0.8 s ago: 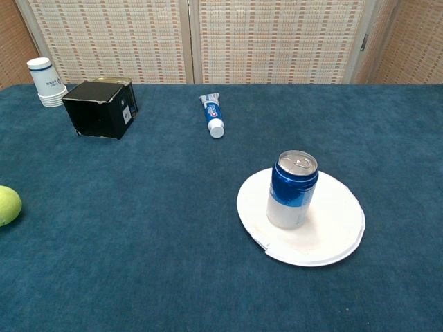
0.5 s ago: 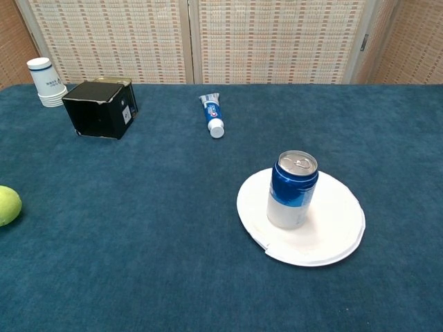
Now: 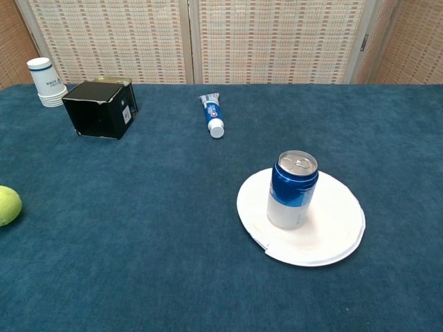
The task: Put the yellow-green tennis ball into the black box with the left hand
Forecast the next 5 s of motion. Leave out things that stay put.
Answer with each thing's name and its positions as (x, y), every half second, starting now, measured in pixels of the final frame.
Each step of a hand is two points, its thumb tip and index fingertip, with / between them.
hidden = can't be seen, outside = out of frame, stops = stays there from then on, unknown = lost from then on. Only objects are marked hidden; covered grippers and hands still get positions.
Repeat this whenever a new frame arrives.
yellow-green tennis ball: (1, 206) (1, 206) (1, 206) (1, 206) (1, 206) (12, 193) (31, 177) (50, 161) (74, 142) (93, 124) (101, 116)
left robot hand: outside outside outside outside outside (4, 222)/(0, 217) (32, 206)/(25, 202) (54, 186)/(47, 183) (81, 167)/(75, 164) (98, 156)/(98, 136) (100, 154)/(105, 116)

